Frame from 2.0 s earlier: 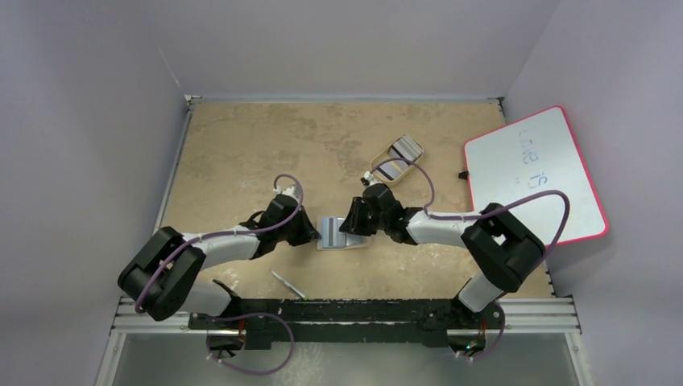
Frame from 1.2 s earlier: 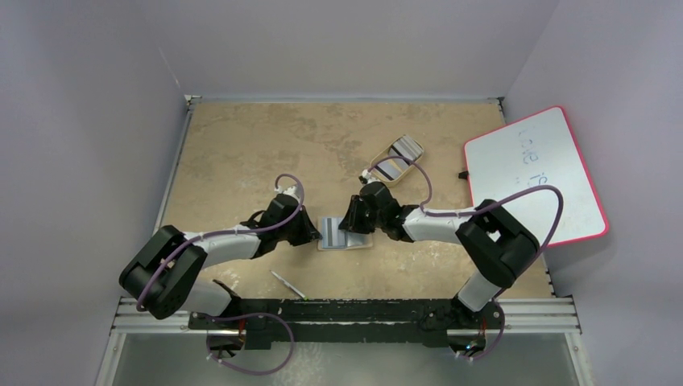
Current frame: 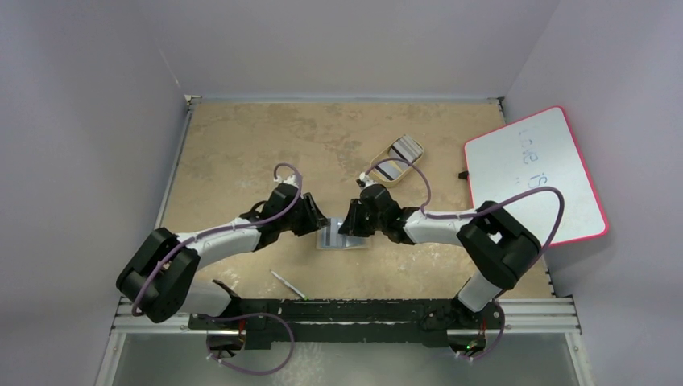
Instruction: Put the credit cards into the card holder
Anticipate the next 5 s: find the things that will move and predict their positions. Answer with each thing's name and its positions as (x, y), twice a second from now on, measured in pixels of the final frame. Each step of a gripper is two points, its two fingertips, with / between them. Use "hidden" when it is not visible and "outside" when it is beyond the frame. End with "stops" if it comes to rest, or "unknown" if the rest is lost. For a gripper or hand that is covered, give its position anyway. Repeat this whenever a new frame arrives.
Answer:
grey credit card with black stripe: (333, 232) (333, 232) (333, 232) (334, 231) (337, 229) (344, 230) (349, 232) (353, 235) stops
robot's left gripper: (321, 226)/(329, 222) (324, 227)/(332, 223) (325, 225)/(334, 221) (329, 222)/(337, 217) (338, 220)/(345, 216) (342, 225)/(349, 221) (344, 227)/(351, 223) (335, 228)/(344, 224) (309, 229)/(322, 226) (308, 235)/(323, 233) (309, 237)/(323, 234)
robot's right gripper: (340, 231)/(341, 231) (342, 233)/(343, 233) (341, 233)/(342, 233) (341, 233)/(342, 233) (341, 233)/(343, 233) (345, 230)/(347, 230) (354, 218)/(361, 218) (384, 185)/(397, 184) (400, 145)/(416, 142) (398, 154)/(413, 147) (409, 150)/(415, 147)

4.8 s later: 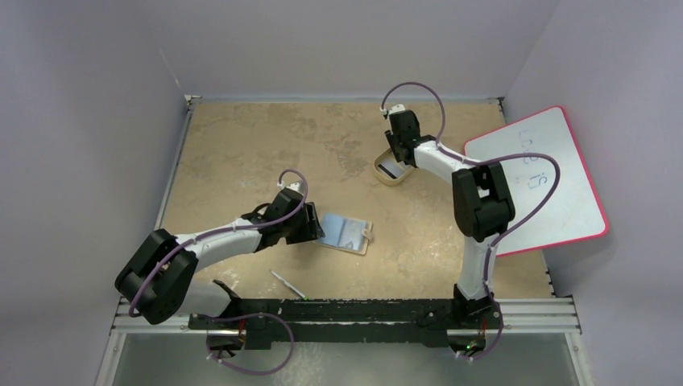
grey credit card with black stripe: hidden hidden hidden (391, 160) (374, 188) (360, 211) (357, 219) (358, 225) stops
robot's left gripper: (309, 237)/(323, 234) (310, 238)/(324, 234) (311, 239)/(325, 236) (320, 243)/(332, 238) (319, 239)/(330, 235) (315, 237)/(322, 235) (319, 239)/(326, 236) (323, 239)/(327, 237) stops
robot's right gripper: (405, 152)/(415, 148) (412, 146)/(414, 145) (408, 142)/(408, 142) (393, 155)/(393, 155) (371, 189)/(371, 189) (365, 208)/(365, 208) (362, 214)/(362, 214) (364, 221)/(364, 221) (363, 222)/(363, 222) (359, 223)/(359, 223) (359, 226)/(360, 226)

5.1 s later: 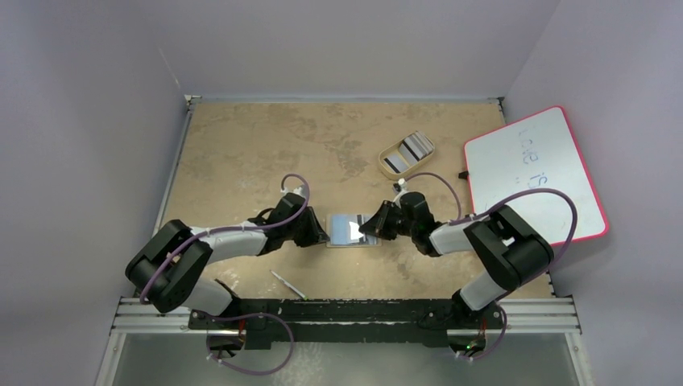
robot's left gripper: (326, 239)/(329, 238) (328, 240)/(330, 239) (329, 242)/(332, 241) (329, 242)/(332, 241) (329, 242)/(332, 240) (330, 242)/(333, 241) (317, 230)/(326, 227) (294, 207)/(314, 205) (283, 208)/(305, 208) stops
robot's right gripper: (359, 228)/(360, 229) (352, 229)/(353, 230) (354, 227)/(362, 228) (360, 222)/(369, 224) (355, 224)/(364, 226) (345, 227)/(353, 229) (351, 204)/(365, 203) (392, 154)/(411, 151) (403, 149)/(420, 142) (409, 153)/(423, 145) (414, 151)/(422, 147)

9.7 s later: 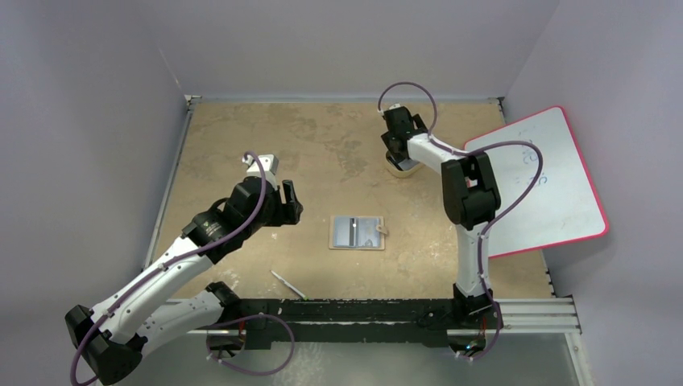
robot's right gripper: (409, 154)/(429, 141) (415, 149)/(426, 143) (421, 144)/(422, 143) (408, 150)/(430, 139) (419, 142)/(443, 129) (416, 148)/(439, 135) (424, 145)/(435, 138) (431, 139)/(431, 139) (424, 142)/(424, 142) stops

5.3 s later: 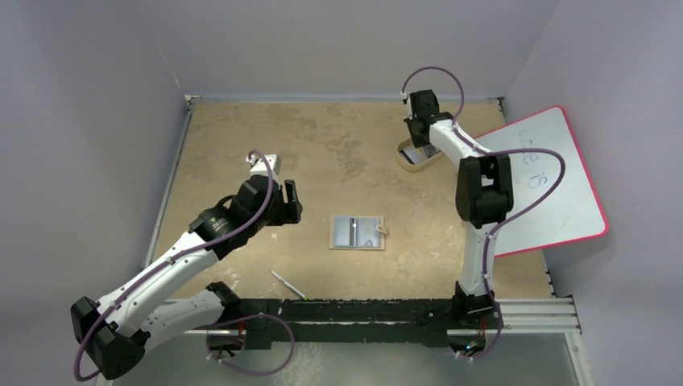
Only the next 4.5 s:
oval beige tray of cards: (424, 150) (425, 150) (425, 150) (425, 150) (419, 157) (413, 165) (409, 170) stops
robot's left gripper: (278, 208)/(301, 207) (329, 182)/(339, 179) (380, 154)/(388, 149) (395, 158)/(403, 152) (393, 165)/(398, 161) (377, 178)/(381, 176) stops
robot's right gripper: (425, 142)/(425, 142) (424, 142)/(424, 142) (423, 143)/(423, 143) (422, 143)/(422, 143) (422, 147)/(424, 147) (407, 155)/(423, 149) (402, 166)/(423, 158) (410, 162)/(418, 159) (406, 165)/(428, 156) (402, 166)/(428, 156)

